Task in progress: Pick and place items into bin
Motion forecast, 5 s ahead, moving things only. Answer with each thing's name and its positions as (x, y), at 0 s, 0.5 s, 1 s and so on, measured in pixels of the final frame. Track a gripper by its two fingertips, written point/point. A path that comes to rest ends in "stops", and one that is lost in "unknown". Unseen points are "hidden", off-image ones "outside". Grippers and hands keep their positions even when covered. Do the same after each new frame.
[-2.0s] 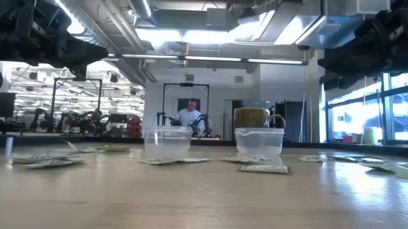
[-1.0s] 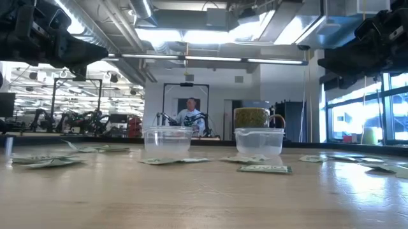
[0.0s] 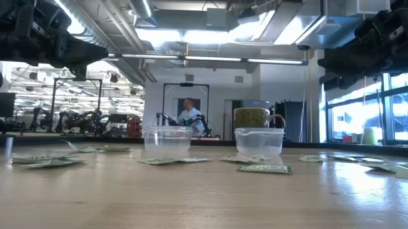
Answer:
robot's right gripper: (324, 55)/(318, 62) (324, 55)/(318, 62) (324, 55)/(318, 62) (324, 55)/(318, 62) (324, 55)/(318, 62) (324, 55)/(318, 63) (322, 71)/(321, 78) (346, 119)/(350, 122) (359, 145)/(362, 145) (365, 162)/(367, 160) (362, 156)/(363, 156)

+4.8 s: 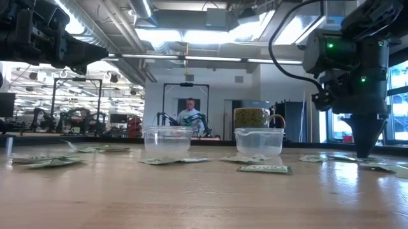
green and white sweetener packet: (370, 160) (366, 158) (305, 111) (289, 116) (273, 121) (260, 129) (261, 149) stops
green and white sweetener packet: (405, 166) (405, 166) (405, 166) (405, 166) (405, 166) (405, 166) (405, 166) (405, 166) (405, 166) (405, 166) (391, 152)
robot's right gripper: (363, 158)/(364, 158) (363, 156)/(363, 156) (306, 110)/(306, 110) (257, 97)/(257, 97) (260, 130)/(260, 130) (263, 116)/(264, 114) (292, 91)/(292, 91) (382, 109)/(380, 110) outside outside outside

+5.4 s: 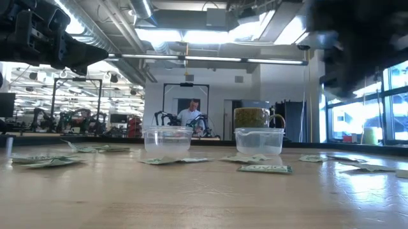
green and white sweetener packet: (338, 97) (265, 72) (253, 99) (256, 116) (254, 140) (255, 146) stops
robot's left gripper: (108, 56)/(106, 55) (108, 56)/(107, 55) (108, 56)/(107, 55) (108, 56)/(107, 55) (109, 52)/(108, 51) (116, 68)/(116, 67) (119, 89)/(120, 87) (104, 120)/(107, 119) (96, 141)/(99, 142) (91, 149)/(94, 151) (91, 150)/(93, 151)
robot's right gripper: (338, 94)/(337, 95) (268, 76)/(268, 75) (254, 100)/(254, 100) (257, 116)/(257, 116) (259, 118)/(259, 117) (277, 91)/(277, 92) (274, 77)/(275, 78) (274, 87)/(274, 88) stops

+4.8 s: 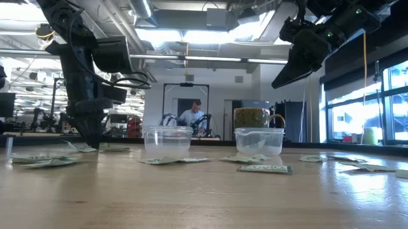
green and white sweetener packet: (101, 147) (108, 138) (140, 116) (162, 114) (160, 132) (161, 147) stops
robot's left gripper: (91, 150)/(93, 151) (101, 144)/(102, 144) (137, 117)/(139, 116) (163, 111)/(164, 110) (161, 132)/(160, 132) (164, 119)/(165, 119) (161, 95)/(161, 96) (163, 101)/(164, 102) (172, 95)/(173, 96) (166, 120)/(169, 121) (157, 142)/(160, 144)

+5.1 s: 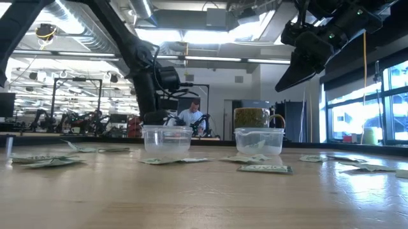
green and white sweetener packet: (161, 147) (161, 147) (161, 146) (164, 126) (180, 83) (180, 105) (171, 133) (168, 143) stops
robot's left gripper: (156, 144)/(159, 146) (156, 145)/(158, 147) (156, 146)/(157, 146) (159, 121)/(160, 122) (177, 78)/(176, 77) (175, 106)/(174, 106) (169, 123)/(168, 125) (172, 95)/(172, 97) (178, 47)/(178, 45) (162, 50)/(161, 47) (151, 57)/(150, 54)

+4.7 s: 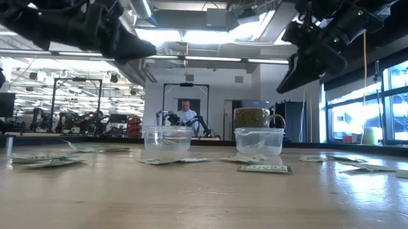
green and white sweetener packet: (313, 158) (313, 158) (313, 158) (311, 158) (309, 158) (308, 158) (312, 158) (310, 158) (306, 158) (306, 157) (303, 141)
robot's left gripper: (156, 53)/(155, 50) (150, 62)/(148, 59) (150, 64)/(148, 61) (149, 67)/(147, 64) (148, 70)/(146, 67) stops
robot's right gripper: (279, 92)/(278, 91) (268, 80)/(269, 82) (292, 110)/(287, 111) (310, 149)/(307, 148) (314, 167)/(311, 166) (314, 165)/(311, 164) (315, 164)/(312, 163) (312, 163)/(310, 162) (315, 164)/(308, 161) (312, 163)/(309, 162) (307, 144)/(304, 144)

